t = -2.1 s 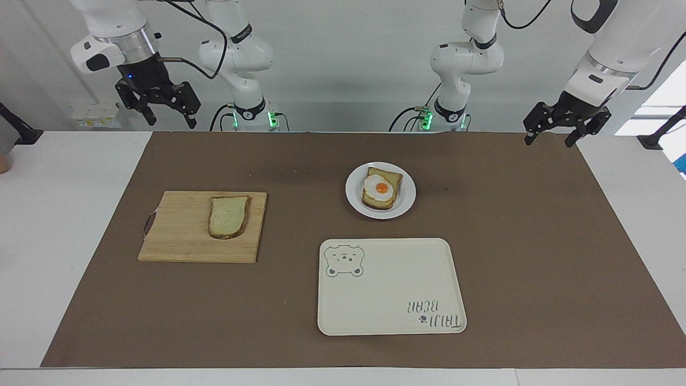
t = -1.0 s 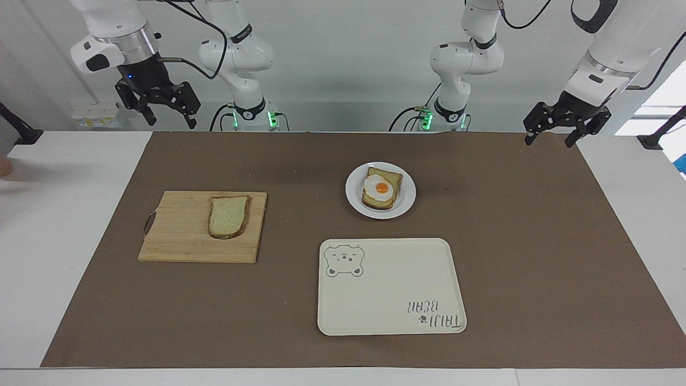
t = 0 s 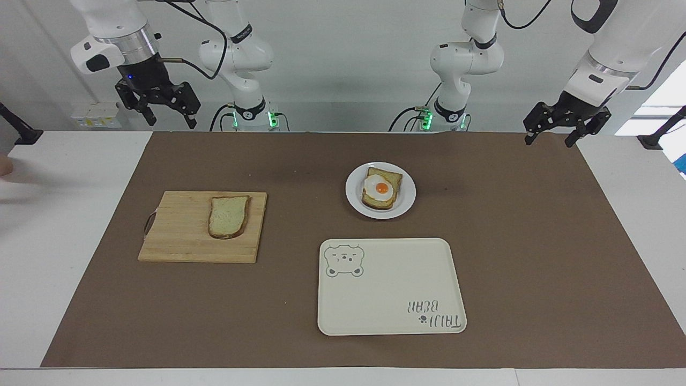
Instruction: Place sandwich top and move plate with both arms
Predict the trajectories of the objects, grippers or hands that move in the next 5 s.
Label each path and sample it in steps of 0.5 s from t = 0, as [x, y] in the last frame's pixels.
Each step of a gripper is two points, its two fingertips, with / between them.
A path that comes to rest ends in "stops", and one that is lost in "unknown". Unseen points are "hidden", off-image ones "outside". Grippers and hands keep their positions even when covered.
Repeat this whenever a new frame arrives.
robot's right gripper: [154, 123]/[192, 126] [154, 127]/[192, 130] [162, 141]/[199, 143] [161, 142]/[198, 144] [163, 147]/[199, 149] [181, 187]/[214, 189] [187, 211]/[219, 213] [186, 212]/[218, 214] [191, 222]/[222, 223] [198, 220]/[226, 219] [201, 218]/[225, 216]

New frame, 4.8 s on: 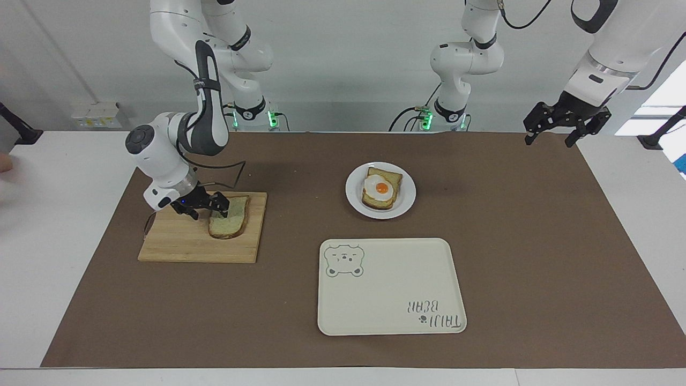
plain bread slice: [228, 216] [228, 216] [228, 217] [231, 216] [262, 207] [320, 196] [347, 191] [358, 189] [373, 190] [380, 187] [380, 187]
robot's right gripper: [197, 218]/[225, 216] [210, 218]/[222, 217] [212, 218]/[215, 218] [212, 217]/[214, 217] [242, 205]/[244, 205] [304, 197]/[306, 197] [333, 192]/[335, 191] [341, 190]/[343, 189] [359, 191]/[361, 190] [367, 187]/[369, 186] [363, 188]/[371, 185]

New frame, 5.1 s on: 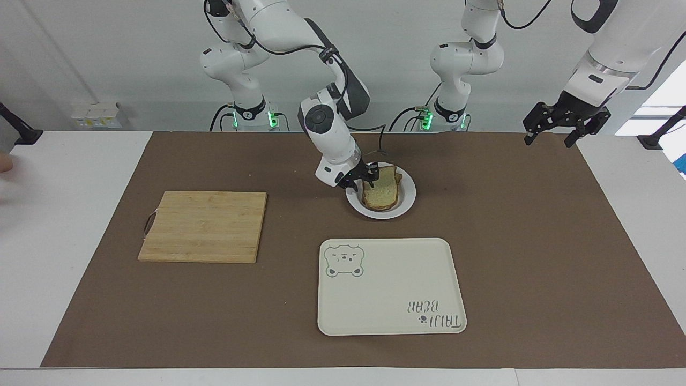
robot's left gripper: [530, 142]/[567, 143] [521, 147]/[555, 150] [494, 158]/[522, 163] [467, 167]/[491, 175] [433, 184]/[453, 194] [414, 190]/[425, 196] [409, 189]/[419, 194] [404, 190]/[409, 192] [405, 190]/[408, 191] [419, 190]/[420, 191] [425, 188]/[425, 189]
robot's right gripper: [358, 190]/[371, 186] [304, 212]/[333, 207] [250, 201]/[284, 199] [198, 171]/[234, 173] [172, 146]/[207, 151] [167, 122]/[204, 125] [159, 121]/[198, 124] [149, 112]/[189, 115] [151, 112]/[191, 114] stops

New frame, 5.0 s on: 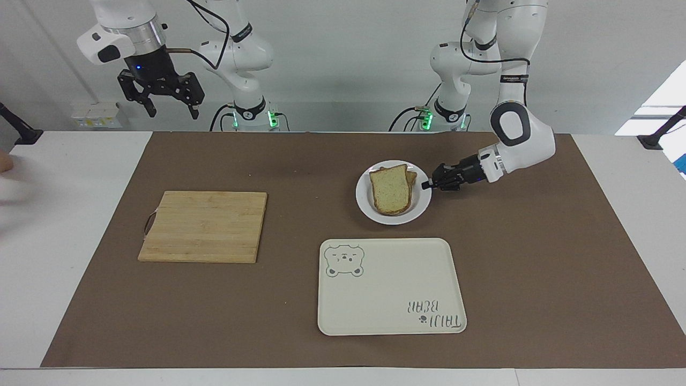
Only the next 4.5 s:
plain bread slice: [390, 189] [396, 192] [394, 218] [378, 255] [378, 260] stops
round white plate: [393, 192] [399, 195] [398, 222] [382, 259] [382, 263] stops
browned toast slice: [394, 191] [400, 194] [399, 220] [384, 257] [384, 261] stops
robot's left gripper: [424, 188]/[425, 189] [431, 192]/[432, 193] [433, 218]/[433, 219] [416, 259]/[416, 260] [414, 262]/[415, 263] [417, 265]/[422, 269] [457, 259]/[473, 271] [489, 237]/[515, 246] [517, 216]/[550, 216] [532, 164]/[568, 163]

